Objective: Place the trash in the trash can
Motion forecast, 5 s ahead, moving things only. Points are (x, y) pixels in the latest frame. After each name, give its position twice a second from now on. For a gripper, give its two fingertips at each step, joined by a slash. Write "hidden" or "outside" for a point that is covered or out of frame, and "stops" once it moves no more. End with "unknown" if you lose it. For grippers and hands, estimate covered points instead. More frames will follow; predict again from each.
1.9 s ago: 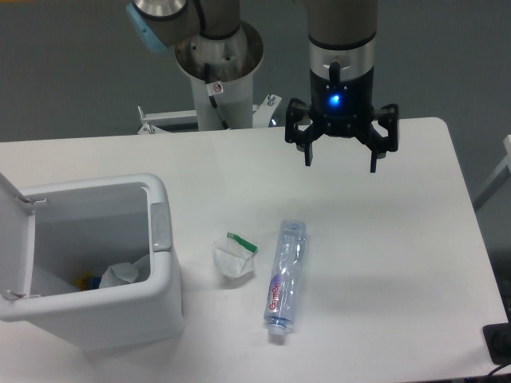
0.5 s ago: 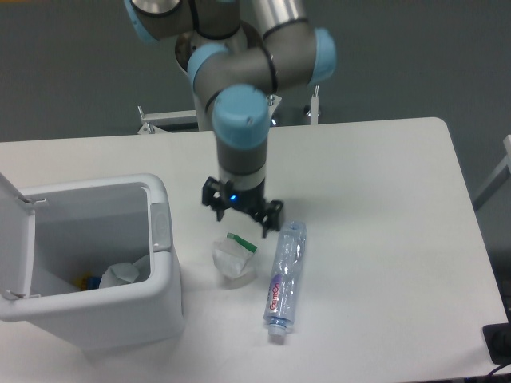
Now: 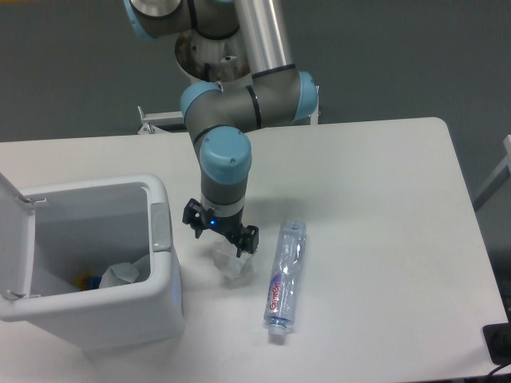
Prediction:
crumpled white and green wrapper: (235, 256) (235, 258) (233, 258) (249, 252) (242, 231) (147, 213) (106, 238) (90, 272) stops
gripper: (238, 254)/(201, 237) (219, 251)/(219, 251) (223, 250)/(223, 250) (241, 237)/(241, 237) (250, 213)/(250, 213) (130, 171)/(130, 171) (75, 197)/(75, 196) (116, 204)/(50, 174) (258, 232)/(192, 219) (316, 281)/(262, 280) (300, 298)/(254, 287)

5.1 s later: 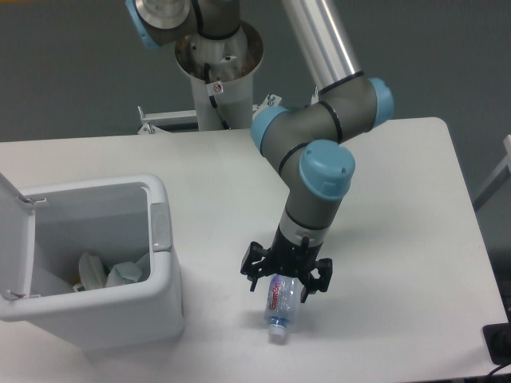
clear plastic bottle: (286, 276) (285, 277) (285, 277) (284, 277) (285, 276) (288, 274) (290, 277) (272, 272) (186, 238) (87, 243) (91, 246)
gripper: (299, 299)/(253, 287) (300, 306)/(257, 293) (300, 307)/(258, 294) (292, 305)/(267, 298) (290, 307)/(270, 301) (300, 305)/(280, 300) (294, 308)/(271, 302) (271, 315)/(238, 310) (182, 273)/(143, 265) (59, 284)/(24, 271) (81, 270)/(7, 241)

